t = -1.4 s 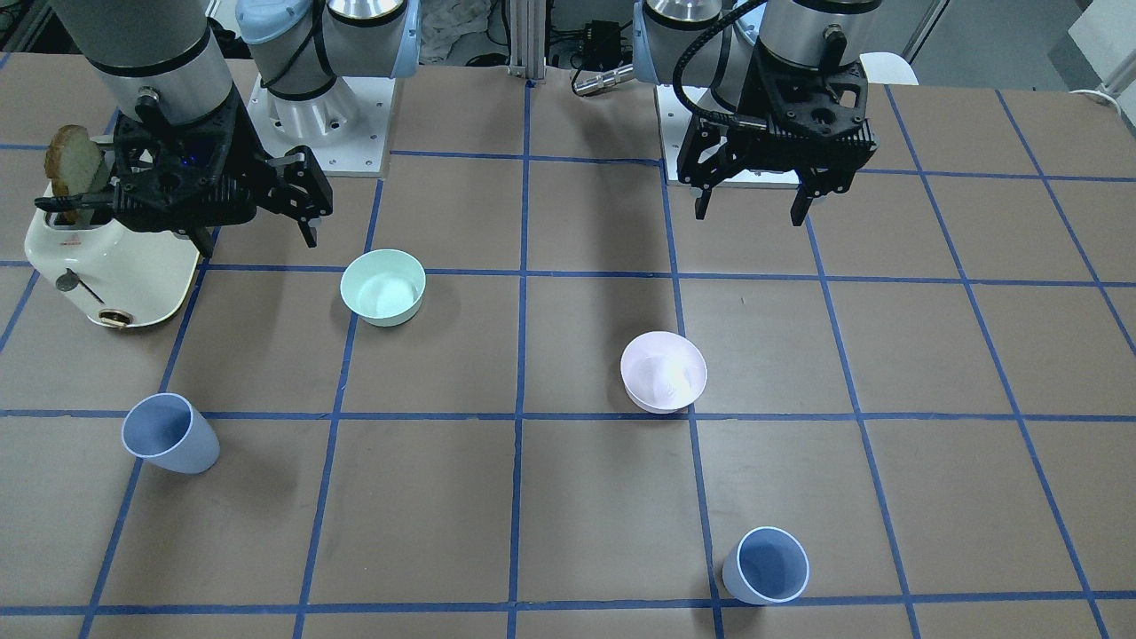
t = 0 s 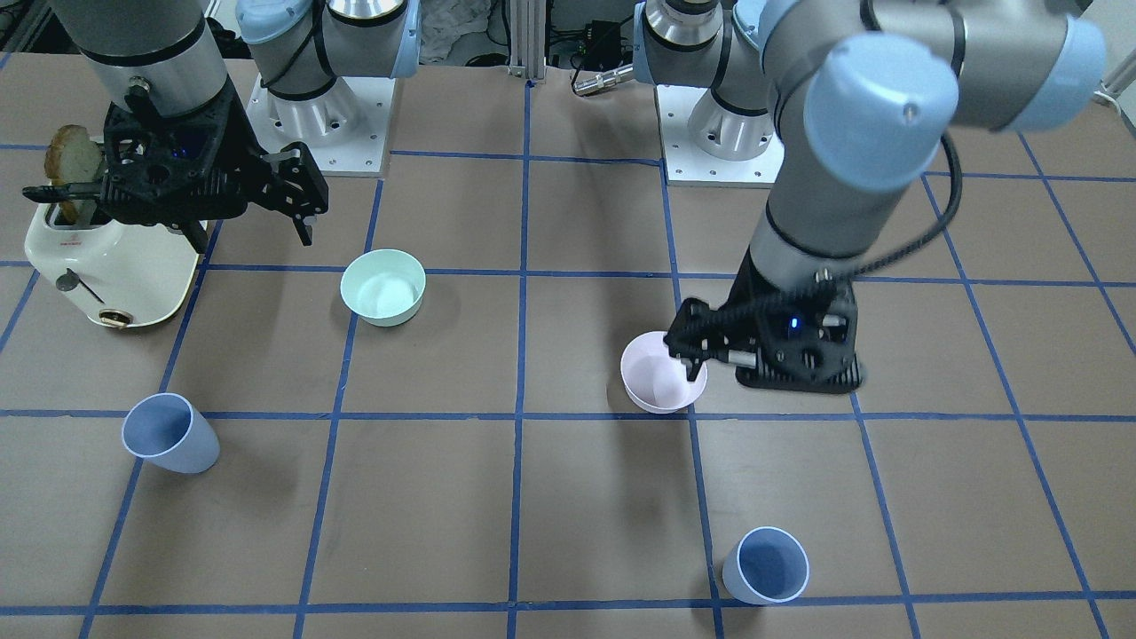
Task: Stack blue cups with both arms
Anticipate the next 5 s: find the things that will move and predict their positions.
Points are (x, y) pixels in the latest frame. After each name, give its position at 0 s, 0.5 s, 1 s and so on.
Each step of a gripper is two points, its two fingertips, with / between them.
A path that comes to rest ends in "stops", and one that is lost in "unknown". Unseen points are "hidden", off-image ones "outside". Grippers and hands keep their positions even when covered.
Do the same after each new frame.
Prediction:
blue cup: (765, 566) (765, 566) (765, 566) (726, 545) (673, 517) (607, 433) (541, 350) (520, 322) stops
robot's left gripper: (778, 380)/(692, 375) (768, 513)/(686, 508) (767, 549)/(692, 545) (729, 554)/(719, 553) (633, 502)/(630, 502) (513, 394)/(511, 394) (498, 324)/(495, 324) (494, 314)/(490, 314) (549, 321)/(492, 326) (706, 328)/(624, 330) (763, 233)/(672, 231)
robot's right gripper: (305, 239)/(209, 246) (305, 239)/(209, 244) (303, 238)/(208, 243) (304, 237)/(209, 242) (302, 238)/(206, 243) (285, 241)/(189, 244) (282, 240)/(186, 243) (282, 240)/(186, 243) (280, 241)/(183, 244) (221, 294)/(128, 295) (148, 387)/(59, 385)

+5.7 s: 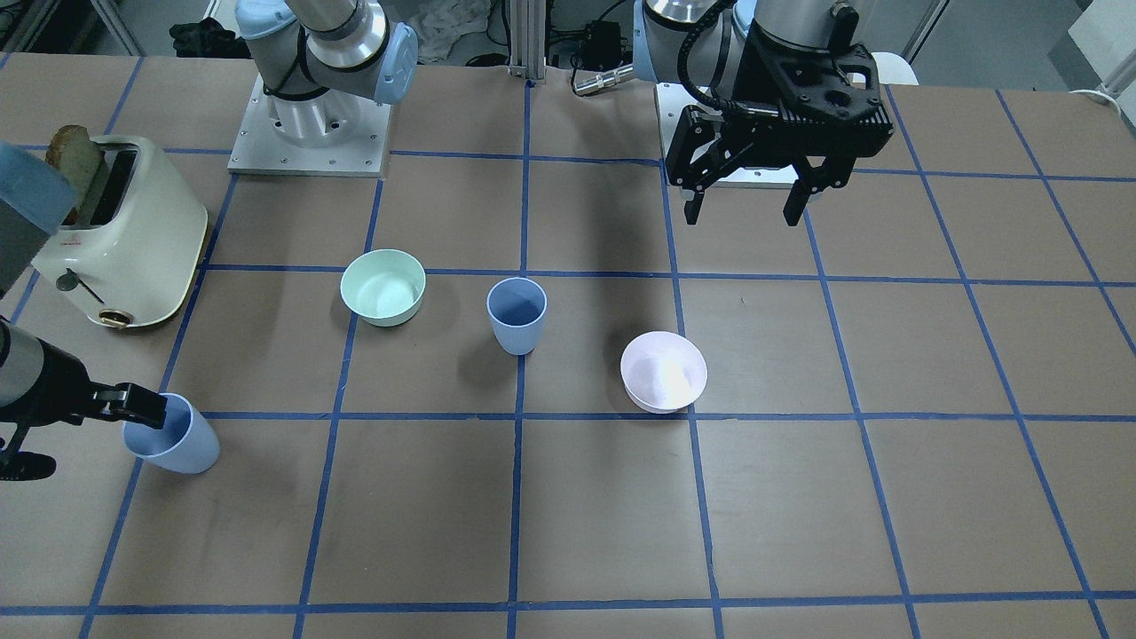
blue cup: (170, 433) (170, 433) (196, 419) (287, 370) (378, 321) (445, 298) (511, 275) (515, 287) stops
robot's right gripper: (158, 420)/(84, 417) (164, 428)/(111, 426) (139, 428)/(135, 427) (170, 390)/(166, 390) (344, 310)/(340, 310) (463, 254)/(459, 254) (482, 261)/(479, 261) (485, 265)/(482, 265) (495, 273)/(477, 272) (434, 288)/(355, 292) (299, 238)/(199, 248)

